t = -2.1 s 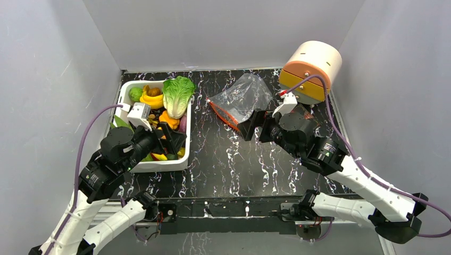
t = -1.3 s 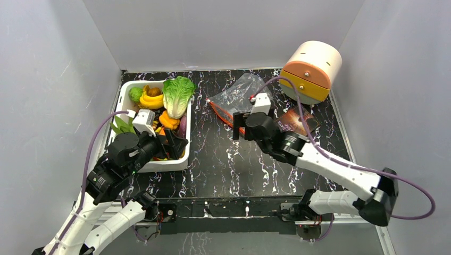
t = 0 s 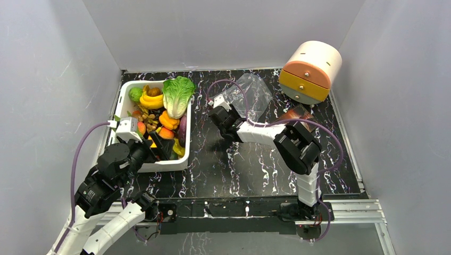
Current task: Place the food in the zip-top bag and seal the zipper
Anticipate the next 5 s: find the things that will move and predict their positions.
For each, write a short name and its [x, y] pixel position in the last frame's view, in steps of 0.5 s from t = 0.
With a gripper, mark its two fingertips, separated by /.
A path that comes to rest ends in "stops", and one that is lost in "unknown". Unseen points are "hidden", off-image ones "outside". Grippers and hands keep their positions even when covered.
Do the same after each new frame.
clear zip-top bag with orange zipper: [242, 101] [242, 101] [234, 107] [226, 114] [221, 121] [223, 131] [227, 133] [226, 136] [224, 136] [231, 132] [235, 131]
robot's left gripper: [153, 140]/[174, 139] [154, 142]/[174, 142] [157, 143]/[177, 141] [173, 137]/[190, 138] [191, 131]/[206, 129] [200, 129]/[206, 128] [207, 128]/[207, 128] [210, 128]/[210, 128] [210, 128]/[210, 128] [203, 129]/[203, 129] [205, 130]/[207, 130]
robot's right gripper: [234, 120]/[239, 117] [237, 119]/[239, 117] [236, 115]/[236, 115] [237, 116]/[237, 116] [230, 134]/[230, 134] [224, 136]/[224, 136] [226, 136]/[226, 136] [227, 121]/[235, 121] [219, 126]/[229, 125] [243, 119]/[243, 119] [243, 121]/[243, 121]

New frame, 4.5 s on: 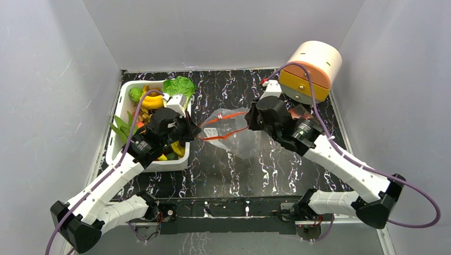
clear zip-top bag with orange zipper: [231, 132] [236, 131] [239, 130] [240, 131] [240, 133] stops
green lettuce head: [178, 96] [178, 96] [178, 96] [178, 96] [178, 96] [179, 96] [180, 97] [179, 97] [178, 97] [178, 105] [177, 114]
robot's left gripper: [200, 129]/[200, 129] [203, 130]/[211, 131] [192, 130]/[210, 133] [180, 121]/[200, 125] [169, 105]/[190, 106] [168, 96]/[188, 99] [169, 95]/[188, 98] [173, 96]/[184, 97] [174, 96]/[181, 97] [168, 96]/[176, 97] [172, 115]/[180, 115]
robot's right gripper: [247, 116]/[247, 116] [243, 122]/[243, 122] [245, 122]/[245, 122] [248, 122]/[248, 122] [246, 126]/[246, 126] [246, 126]/[246, 126] [246, 126]/[246, 126] [246, 127]/[246, 127] [245, 127]/[245, 127] stops

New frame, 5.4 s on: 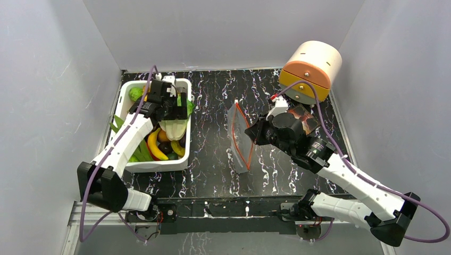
clear zip-top bag with orange zipper: [241, 137] [242, 138] [241, 138] [241, 138] [242, 136] [235, 135] [211, 138] [211, 137] [215, 137] [222, 137] [222, 135]
green lettuce head: [176, 118] [176, 116] [174, 117] [173, 117] [179, 109] [194, 96] [206, 96] [204, 91] [201, 98] [199, 99] [194, 100]
robot's left gripper: [167, 115]/[185, 115] [167, 111]/[186, 112] [170, 113]/[182, 114] [175, 113]/[176, 113] [173, 107]/[175, 107] [182, 93]/[183, 93] [198, 92]/[199, 92] [198, 87]/[198, 87] [198, 93]/[199, 93] [193, 96]/[194, 97] [190, 96]/[191, 97]
robot's right gripper: [246, 130]/[246, 130] [247, 131]/[247, 131] [247, 131]/[247, 131] [246, 131]/[246, 131] [248, 128]/[248, 128] [245, 125]/[245, 125] [222, 121]/[222, 121] [215, 120]/[215, 120] [210, 118]/[210, 118] [211, 117]/[211, 117] [208, 112]/[208, 112]

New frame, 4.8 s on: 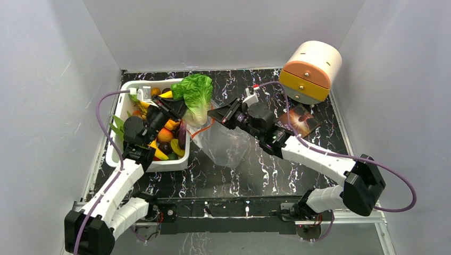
clear zip-top bag with orange zipper: [222, 137] [222, 133] [221, 129] [221, 129] [225, 127] [237, 115] [246, 107] [251, 106] [256, 103] [253, 99] [247, 95]
green lettuce head: [195, 98] [193, 102] [189, 104] [189, 106] [191, 108] [202, 116] [212, 122] [216, 122] [218, 118] [215, 114] [211, 111]
robot's left gripper: [190, 97]/[191, 97] [187, 103]/[187, 103] [184, 102]/[184, 102] [183, 105]/[183, 105] [183, 106]/[186, 104] [183, 110]/[189, 110] [178, 115]/[187, 117] [182, 126]/[187, 127] [189, 128]/[190, 127] [195, 129]/[195, 125] [193, 130]/[192, 126]
robot's right gripper: [208, 112]/[208, 112] [206, 108]/[206, 108] [205, 106]/[205, 106] [202, 104]/[202, 104] [205, 100]/[205, 100] [214, 100]/[214, 100] [221, 101]/[221, 101] [226, 100]/[226, 100] [228, 92]/[228, 92] [219, 87]/[219, 87] [215, 78]/[215, 78]

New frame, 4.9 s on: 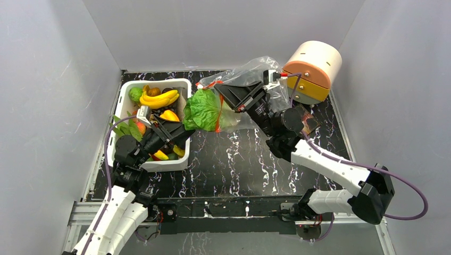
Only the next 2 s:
clear zip-top bag with orange zipper: [247, 96] [248, 89] [244, 87] [238, 87] [236, 85]
green lettuce head: [211, 112] [210, 104] [205, 103] [200, 104] [197, 104]
robot's left gripper: [195, 129]/[193, 124] [192, 130]/[190, 127] [196, 122]/[195, 119] stops
robot's right gripper: [216, 84]/[216, 84] [217, 74]/[217, 74] [211, 73]/[211, 73] [203, 77]/[203, 77] [201, 74]/[201, 74]

